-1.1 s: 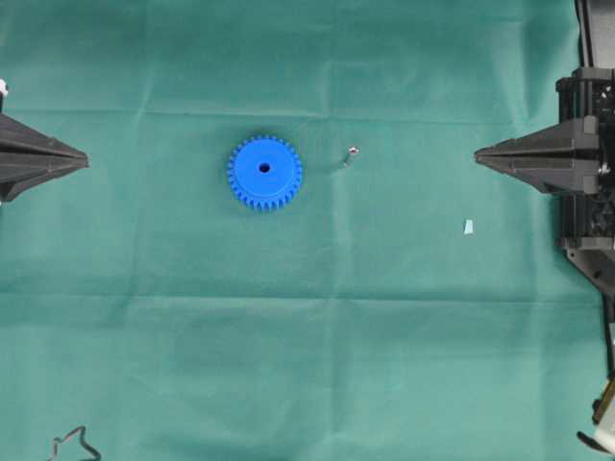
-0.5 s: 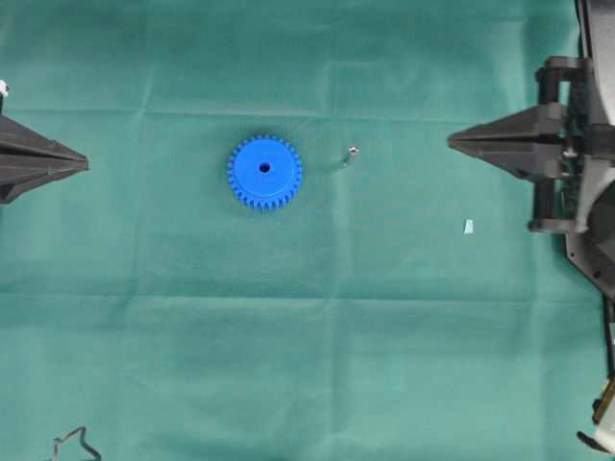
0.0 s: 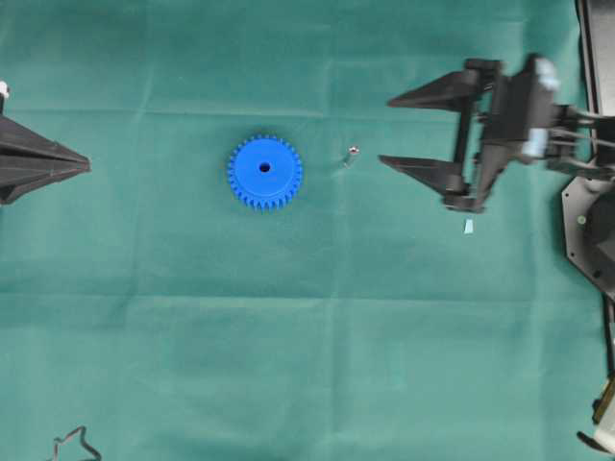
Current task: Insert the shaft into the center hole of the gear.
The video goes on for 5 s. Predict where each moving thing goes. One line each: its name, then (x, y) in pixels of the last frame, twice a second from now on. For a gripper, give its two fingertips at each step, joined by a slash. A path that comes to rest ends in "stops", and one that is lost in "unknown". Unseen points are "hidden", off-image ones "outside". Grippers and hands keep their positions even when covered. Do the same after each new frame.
small metal shaft: (352, 155) (352, 155) (352, 155) (351, 154) (354, 150) (361, 140) (313, 156) (264, 153) (263, 158) (258, 159) (260, 155)
robot's right gripper: (379, 161)/(390, 102) (348, 170)/(362, 121) (345, 168)/(359, 127) (348, 159)/(350, 150) (352, 155)/(355, 146) (363, 143)/(366, 132) (314, 158)/(316, 148) (262, 157)/(264, 146) (261, 162)/(263, 152) (256, 166)/(258, 156) (257, 158)/(259, 148)

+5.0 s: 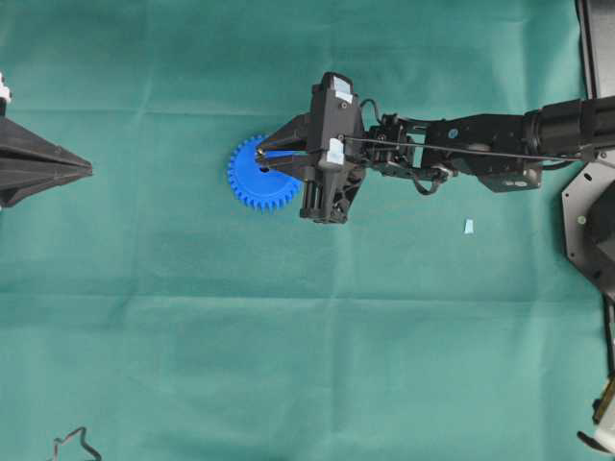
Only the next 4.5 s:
robot's right gripper: (257, 158)/(259, 148) (260, 156)/(262, 146) (260, 155)/(263, 145) (258, 160)/(260, 150) (257, 160)/(259, 150) (256, 157)/(259, 147) (258, 165)/(260, 155) (258, 171)/(261, 161) (258, 174)/(262, 159) unknown

